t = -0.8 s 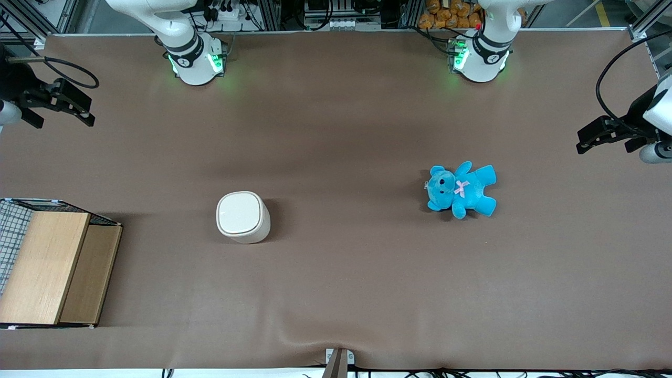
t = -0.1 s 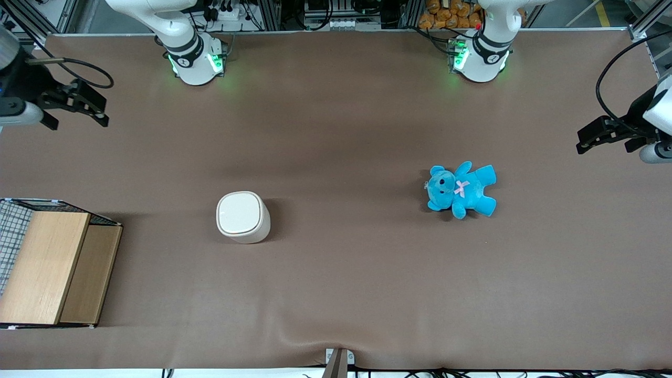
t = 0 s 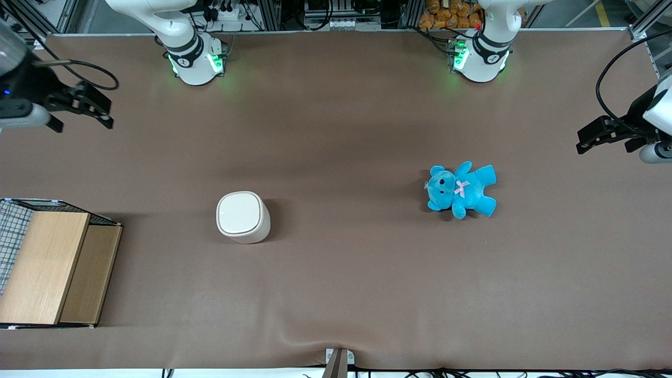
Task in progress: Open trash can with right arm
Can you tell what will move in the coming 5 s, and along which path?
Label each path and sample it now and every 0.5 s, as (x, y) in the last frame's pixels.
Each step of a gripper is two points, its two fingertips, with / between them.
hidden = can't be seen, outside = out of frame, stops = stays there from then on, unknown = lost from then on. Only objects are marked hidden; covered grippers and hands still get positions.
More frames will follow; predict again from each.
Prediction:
gripper: (66, 129)/(111, 126) (152, 137)/(193, 138) (201, 170)/(231, 171) (228, 204)/(230, 203) (212, 218)/(213, 218) (216, 221)/(216, 221) (219, 218)/(219, 218) (224, 217)/(225, 217) (224, 217)/(225, 217) (205, 201)/(223, 199) (107, 167)/(146, 167)

